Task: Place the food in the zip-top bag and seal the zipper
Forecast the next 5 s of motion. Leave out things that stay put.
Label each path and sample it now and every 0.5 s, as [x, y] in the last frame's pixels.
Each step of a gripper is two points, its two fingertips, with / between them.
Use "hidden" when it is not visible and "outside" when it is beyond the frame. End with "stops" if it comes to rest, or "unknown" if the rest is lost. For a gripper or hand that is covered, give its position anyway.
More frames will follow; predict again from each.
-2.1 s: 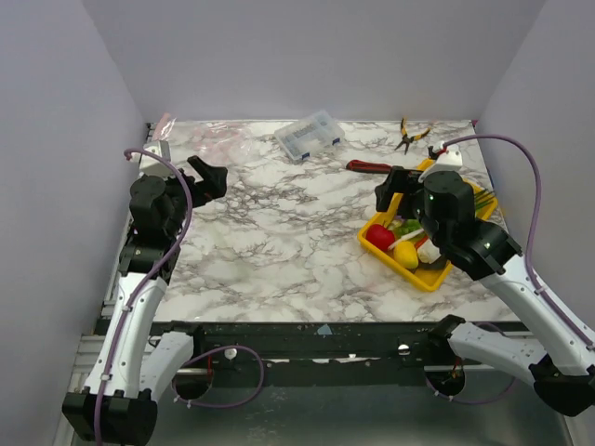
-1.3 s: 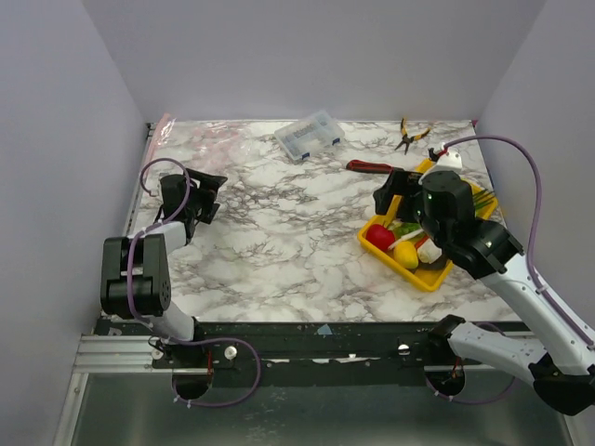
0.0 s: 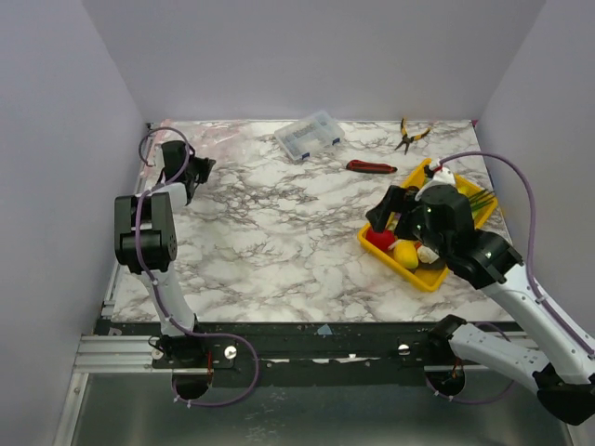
clear zip-top bag: [203, 146] [274, 197] [297, 225] [297, 228] [297, 228] [294, 226] [303, 234] [318, 244] [324, 254] [312, 246] [277, 222]
robot's left gripper: [211, 161]/[211, 161] [263, 219]/[263, 219] [257, 238]/[279, 228] [262, 186]/[287, 182] [262, 191]/[289, 196] [263, 192]/[289, 199] [260, 191]/[287, 197] [230, 197]/[260, 203] [244, 214]/[270, 221] [282, 224]/[288, 227] [249, 209]/[249, 209]
robot's right gripper: [368, 213]/[400, 217] [346, 233]/[375, 231] [331, 243]/[358, 244] [312, 221]/[341, 218] [302, 191]/[323, 194] [296, 189]/[299, 189] [294, 187]/[294, 187] [304, 204]/[304, 204] [311, 214]/[311, 214] [311, 216]/[311, 216] [286, 180]/[300, 177]

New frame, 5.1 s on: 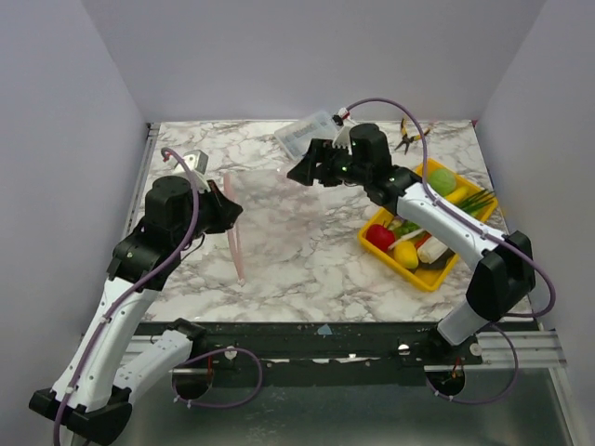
clear zip-top bag: [272, 218] [258, 218] [261, 217] [268, 216] [258, 213] [251, 216] [249, 228] [248, 241] [246, 242] stops
robot's left gripper: [241, 207]/[241, 207] [237, 206]/[237, 206] [248, 202]/[248, 202] [233, 208]/[264, 201] [217, 210]/[240, 209] [226, 203]/[226, 203] [217, 191]/[217, 191] [281, 225]/[282, 225] stops
robot's right gripper: [288, 175]/[307, 175] [243, 233]/[267, 222] [243, 228]/[256, 222] [252, 219]/[252, 219] [250, 213]/[250, 213] [241, 216]/[244, 216] [278, 201]/[299, 201] [292, 222]/[318, 224] [295, 225]/[311, 228] [320, 208]/[352, 213] [426, 198]/[443, 217]

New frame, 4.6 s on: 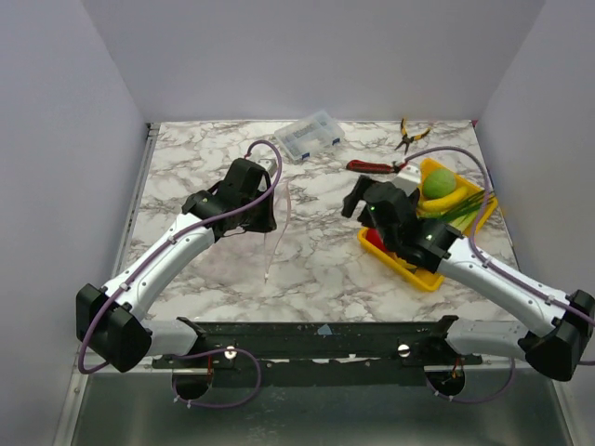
green onion: [443, 219] [443, 219] [443, 219] [442, 219] [442, 219] [442, 218] [438, 197] [402, 158] [340, 135] [307, 140] [296, 159]
robot's right gripper: [349, 197]/[379, 207] [427, 201]/[441, 219] [425, 216]/[431, 225] [429, 217]/[435, 226] [428, 226]/[434, 233] [426, 227]/[428, 231] [433, 219]/[434, 220] [396, 181]/[397, 181] [308, 169]/[309, 169] [291, 173]/[292, 172] [280, 197]/[282, 196]

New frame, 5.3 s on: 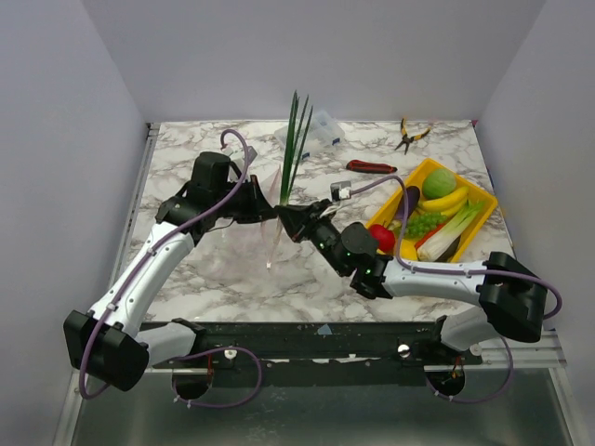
green onion: [289, 170] [295, 188] [301, 207] [308, 231] [316, 255] [317, 256] [318, 256] [311, 225] [294, 176] [278, 166] [268, 189]
robot's left gripper: [276, 213]/[276, 213] [273, 210]/[273, 210] [271, 209]/[271, 209] [271, 218]/[271, 218] [270, 223]/[270, 223] [268, 224]/[268, 224] [268, 224]/[268, 224] [268, 226]/[269, 225] [274, 229]/[274, 229] [277, 230]/[277, 230] [274, 217]/[275, 217]
robot's right gripper: [276, 206]/[277, 206] [261, 226]/[280, 220] [282, 206]/[309, 205] [308, 199]/[333, 212] [313, 224]/[338, 238] [321, 237]/[339, 247] [331, 241]/[333, 242] [330, 207]/[330, 207] [297, 158]/[297, 158] [276, 149]/[276, 149] [266, 182]/[266, 182]

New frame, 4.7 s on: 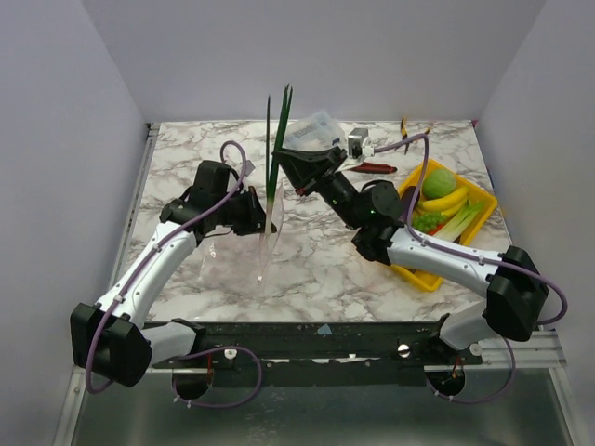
clear zip-top bag: [243, 243] [244, 228] [248, 221] [253, 214] [255, 208] [253, 198] [254, 197] [230, 209] [235, 221] [244, 229] [245, 233]
green onion: [274, 169] [264, 203] [268, 202] [272, 201] [262, 195] [258, 188] [251, 191] [217, 207] [228, 218] [244, 228] [246, 235]
robot's left gripper: [276, 228]/[276, 228] [272, 211]/[272, 211] [268, 204]/[268, 204] [265, 199]/[265, 199] [262, 194]/[263, 194] [261, 193]/[261, 192] [232, 176]/[232, 176] [219, 188]/[220, 188] [237, 200]/[237, 200] [266, 201]/[266, 201] [273, 212]/[273, 212]
robot's right gripper: [274, 151]/[274, 151] [263, 197]/[263, 197] [258, 203]/[259, 202] [249, 203]/[273, 198] [265, 217]/[287, 215] [265, 227]/[267, 227] [253, 191]/[253, 191] [238, 219]/[238, 219] [258, 239]/[258, 239] [293, 212]/[323, 212] [416, 194]/[442, 211]

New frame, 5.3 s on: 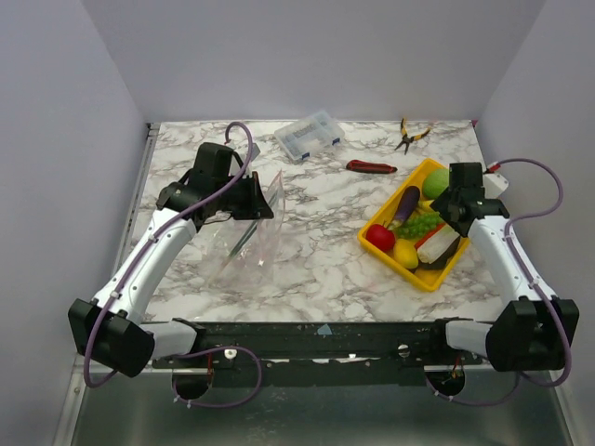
clear zip-top bag: [245, 235] [244, 235] [244, 235] [244, 235] [244, 235] [244, 235] [244, 235] [244, 235] [250, 237] [257, 237] [262, 237]
celery stalk: [450, 230] [450, 230] [449, 230] [441, 223] [423, 207] [376, 198] [328, 190] [279, 182] [286, 173] [293, 177] [299, 187]
robot's right gripper: [442, 209]/[459, 225] [453, 211]/[468, 228] [452, 218]/[463, 231] [458, 212]/[462, 217] [452, 187]/[456, 191] [363, 186]/[367, 188] [296, 178]/[301, 178] [272, 174]/[277, 173] [283, 151]/[287, 151] [275, 189]/[281, 186] [293, 172]/[299, 173]

